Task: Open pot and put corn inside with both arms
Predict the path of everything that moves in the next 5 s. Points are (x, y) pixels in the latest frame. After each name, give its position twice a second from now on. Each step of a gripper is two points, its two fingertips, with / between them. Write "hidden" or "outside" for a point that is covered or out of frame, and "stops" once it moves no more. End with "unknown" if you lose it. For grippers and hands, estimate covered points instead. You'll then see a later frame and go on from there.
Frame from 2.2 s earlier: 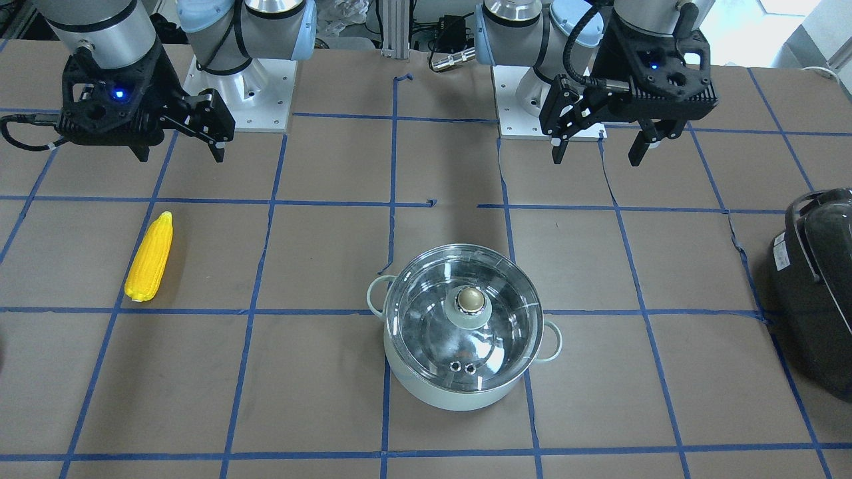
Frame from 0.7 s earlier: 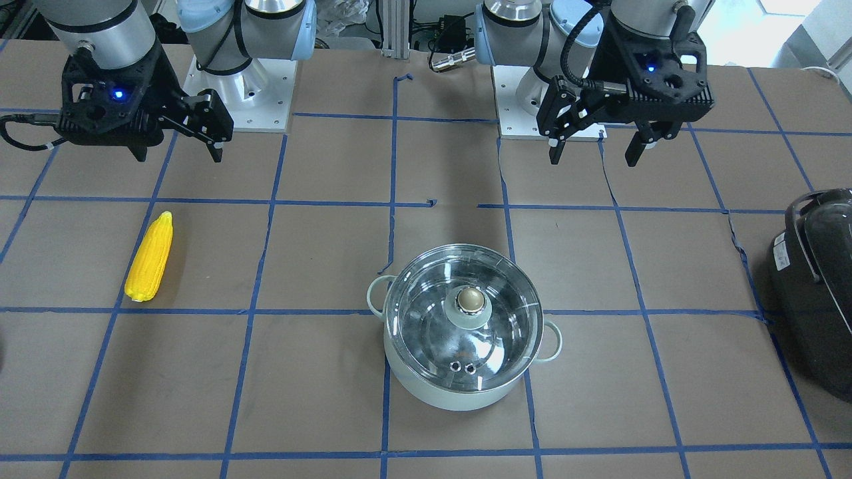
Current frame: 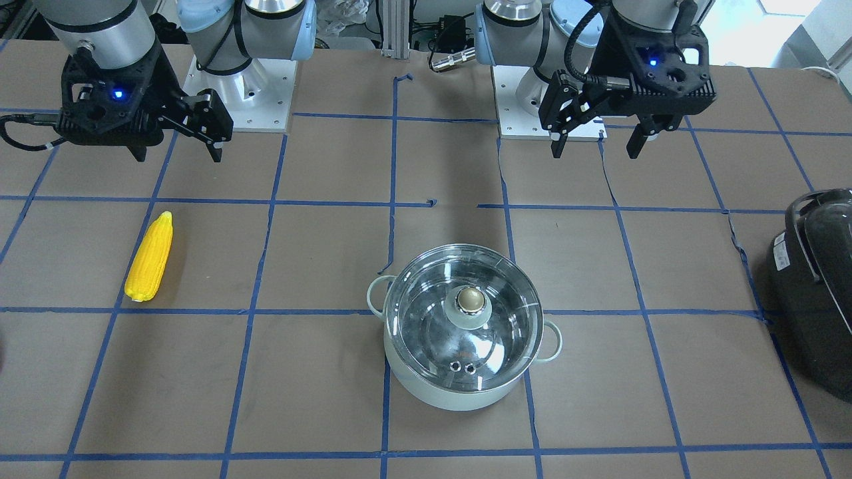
glass pot lid: (463, 315) (463, 315) (463, 315) (463, 315) (463, 315) (463, 315) (463, 315) (463, 315) (467, 315) (511, 308) (556, 301)
robot's left gripper: (626, 155)/(557, 154) (625, 157)/(557, 156) (626, 158)/(557, 157) (626, 158)/(557, 157) (614, 176)/(547, 178) (556, 241)/(490, 241) (509, 289)/(448, 291) (499, 302)/(442, 302) (489, 309)/(446, 310) (481, 308)/(450, 308) (534, 283)/(500, 284)
robot's right gripper: (216, 158)/(147, 157) (216, 158)/(146, 157) (216, 159)/(146, 157) (216, 159)/(146, 157) (215, 163)/(145, 162) (199, 179)/(130, 178) (158, 224)/(97, 219) (158, 244)/(105, 241) (169, 250)/(122, 248) (169, 265)/(125, 263) (158, 272)/(136, 269)

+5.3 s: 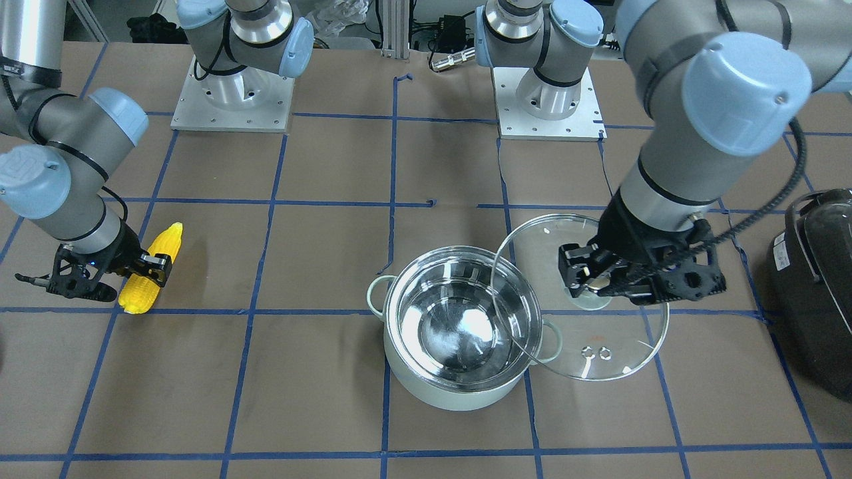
yellow corn cob: (150, 269) (226, 287) (366, 304) (423, 314) (437, 321) (450, 327) stops
glass pot lid: (580, 297) (648, 317) stops
robot's left gripper: (605, 287)/(572, 291) (677, 309)/(649, 315) (671, 312)/(647, 315) (670, 313)/(646, 315) (676, 312)/(653, 314) (674, 312)/(650, 314) (684, 308)/(641, 312) (670, 292)/(620, 300) (631, 230)/(567, 237) (604, 174)/(535, 177) (628, 162)/(560, 164)
robot's right gripper: (164, 282)/(141, 279) (237, 299)/(210, 294) (382, 311)/(358, 309) (454, 321)/(430, 323) (482, 326)/(458, 331) (500, 311)/(444, 325) (422, 305)/(354, 311) (273, 251)/(201, 247) (216, 191)/(145, 189) (231, 156)/(163, 156) (228, 148)/(160, 147)

